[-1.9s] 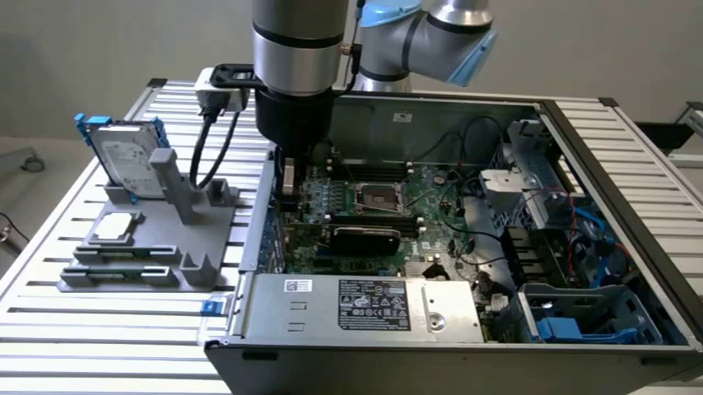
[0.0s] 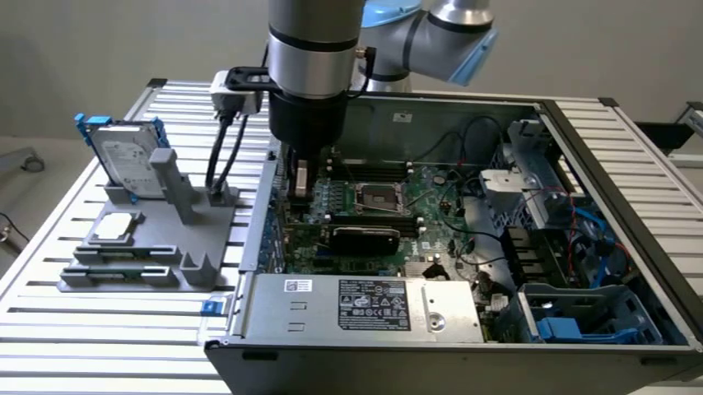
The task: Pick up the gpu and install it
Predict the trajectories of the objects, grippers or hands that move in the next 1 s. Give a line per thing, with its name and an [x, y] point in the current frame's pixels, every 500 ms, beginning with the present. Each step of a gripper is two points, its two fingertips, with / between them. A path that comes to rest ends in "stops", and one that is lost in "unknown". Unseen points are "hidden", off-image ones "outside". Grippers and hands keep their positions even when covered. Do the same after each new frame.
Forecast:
gripper: [300, 210]/[300, 211] [314, 209]/[314, 210] [323, 209]/[323, 209]

